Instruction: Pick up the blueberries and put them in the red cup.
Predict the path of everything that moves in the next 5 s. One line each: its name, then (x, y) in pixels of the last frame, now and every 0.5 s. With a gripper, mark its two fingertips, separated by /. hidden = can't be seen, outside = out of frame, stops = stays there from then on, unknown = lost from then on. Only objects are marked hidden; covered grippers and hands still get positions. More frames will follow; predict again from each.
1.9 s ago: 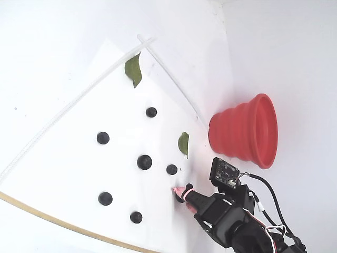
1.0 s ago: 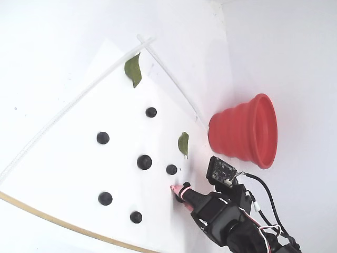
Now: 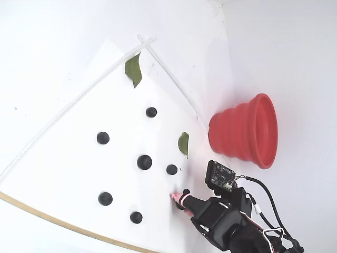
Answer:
dark blueberry: (181, 204) (196, 201) (214, 194) (231, 186) (245, 178) (260, 169) hidden hidden hidden hidden hidden
pink-tipped black gripper: (173, 196)/(181, 203) (189, 193)/(196, 201) (207, 185)/(214, 194) (225, 177)/(231, 186) (240, 169)/(245, 178) (254, 160)/(260, 170) (264, 152)/(268, 162) (269, 144)/(273, 155) (275, 137)/(278, 147) (272, 138)/(275, 148) (272, 140)/(275, 151)

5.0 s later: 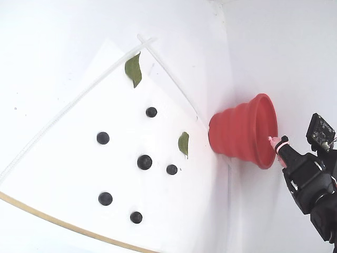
pink-tipped black gripper: (272, 140)/(275, 151) (246, 148)/(251, 160) (228, 155)/(234, 166) (216, 159)/(223, 169) (214, 156)/(221, 167) (192, 161)/(200, 172) (170, 166)/(177, 174) (172, 160)/(180, 170) (168, 160)/(176, 170) (165, 161)/(173, 171) (165, 163)/(173, 171)

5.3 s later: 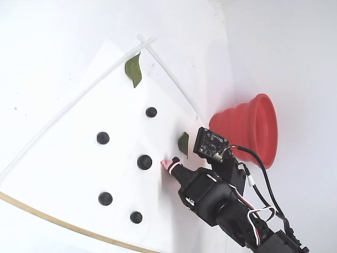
dark blueberry: hidden hidden (190, 174) (198, 173) (212, 171) (226, 169) (258, 160) (281, 155) (274, 151) hidden hidden
pink-tipped black gripper: (164, 163)/(172, 171) (171, 165)/(179, 173) (178, 166)/(186, 174) (190, 166)/(197, 174) (204, 164)/(211, 172) (219, 162)/(225, 170) (252, 152)/(257, 161) (276, 146)/(281, 156) (269, 142)/(273, 152) (272, 137)/(275, 148) (266, 137)/(270, 148)

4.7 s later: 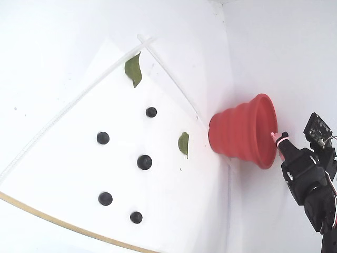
pink-tipped black gripper: (274, 135)/(277, 146) (261, 138)/(265, 149) (248, 141)/(253, 153) (227, 147)/(233, 159) (214, 153)/(222, 164) (187, 162)/(196, 172) (186, 160)/(195, 170) (172, 161)/(181, 171) (154, 163)/(164, 172) (140, 163)/(150, 171) (136, 161)/(146, 167)

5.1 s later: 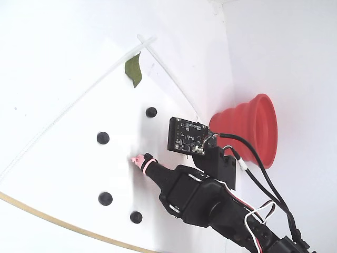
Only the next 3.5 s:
pink-tipped black gripper: (135, 160)/(145, 167) (133, 160)/(143, 166) (131, 159)/(142, 165) (145, 158)/(155, 164) (159, 156)/(169, 164) (173, 155)/(182, 163) (189, 156)/(198, 164) (198, 157)/(207, 165)

